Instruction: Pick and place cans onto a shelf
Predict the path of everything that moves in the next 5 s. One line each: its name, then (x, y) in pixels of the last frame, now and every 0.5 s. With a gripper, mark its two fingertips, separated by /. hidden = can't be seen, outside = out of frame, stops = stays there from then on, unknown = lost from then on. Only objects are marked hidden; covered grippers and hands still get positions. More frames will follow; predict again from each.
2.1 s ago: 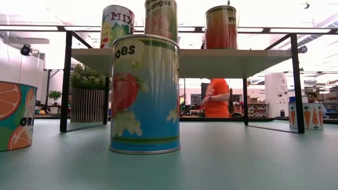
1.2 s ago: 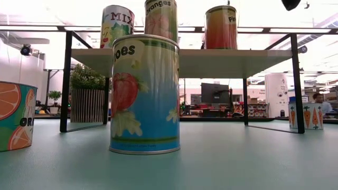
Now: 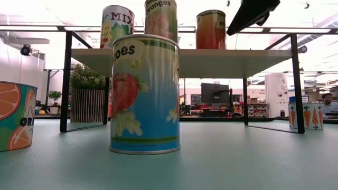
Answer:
pineapple can: (211, 32) (205, 35) (196, 39) (190, 42) (187, 43) (184, 44) (180, 45) (174, 45) (171, 45) stops
right gripper: (228, 33)/(230, 34) (215, 43)/(218, 44) (207, 45)/(209, 46) (201, 48)/(203, 49) (198, 50)/(200, 51) (195, 52)/(198, 53) (191, 54)/(193, 54) (184, 52)/(186, 53) (182, 49)/(184, 50) (187, 46)/(189, 47) (191, 42)/(193, 43)

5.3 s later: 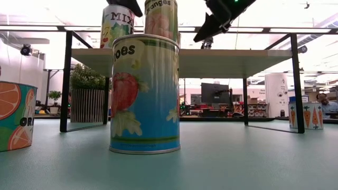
left gripper: (140, 16)/(139, 16) (144, 24)/(142, 24) (148, 33)/(146, 33) (149, 31)/(147, 31) (144, 17)/(142, 17) outside outside outside outside (152, 4)/(150, 4) outside
right gripper: (194, 40)/(196, 41) (187, 42)/(189, 43) (180, 43)/(182, 44) (176, 42)/(178, 43) (187, 38)/(189, 39) (191, 27)/(193, 29) (194, 21)/(196, 23) (196, 19)/(198, 21) (198, 17)/(200, 19) (198, 17)/(201, 19) (192, 25)/(194, 27)

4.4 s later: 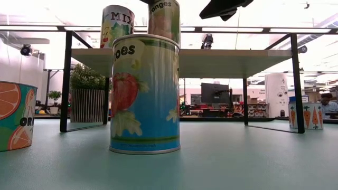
right gripper: (200, 15)/(202, 17) (193, 24)/(196, 26) (187, 32)/(189, 34) (181, 40)/(183, 42) outside outside outside outside outside outside outside

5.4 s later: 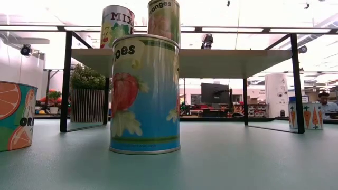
blue cherries can: hidden hidden (238, 0) (226, 16) (219, 24) (218, 25) (215, 24) (211, 23) (208, 22) stops
right gripper: outside outside outside outside (218, 2)/(226, 7) outside outside outside (229, 24)/(231, 26) outside outside

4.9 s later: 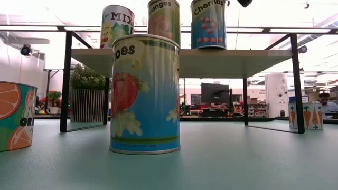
blue cherries can: (208, 22) (205, 23) (202, 24) (200, 24) stops
blue tomatoes can: (145, 94) (145, 94) (145, 94) (145, 94) (145, 94) (145, 94) (145, 94) (145, 94) (145, 94) (145, 94) (159, 94)
left gripper: outside outside outside outside outside outside outside outside outside (104, 49)/(100, 52) (120, 59)/(116, 62)
right gripper: outside outside outside (206, 4)/(208, 6) (204, 3)/(206, 5) outside outside (281, 6)/(285, 8) (303, 28)/(309, 30) (259, 28)/(265, 35) (256, 40)/(262, 46)

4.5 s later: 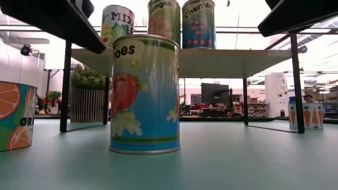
blue tomatoes can: (145, 94) (159, 94) (173, 94) (185, 94) (191, 94) (196, 94) (197, 91) (220, 44) hidden hidden hidden
left gripper: (104, 49)/(100, 52) (120, 59)/(116, 62) (136, 70)/(132, 72) (149, 78)/(146, 81) (154, 77)/(150, 80) (159, 75)/(154, 79) (159, 74)/(154, 78) outside outside outside outside
right gripper: (259, 28)/(265, 35) (256, 40)/(262, 46) (253, 52)/(259, 57) (249, 63)/(253, 68) (240, 69)/(238, 77) (231, 76)/(224, 86) (206, 80)/(204, 89) outside outside outside outside

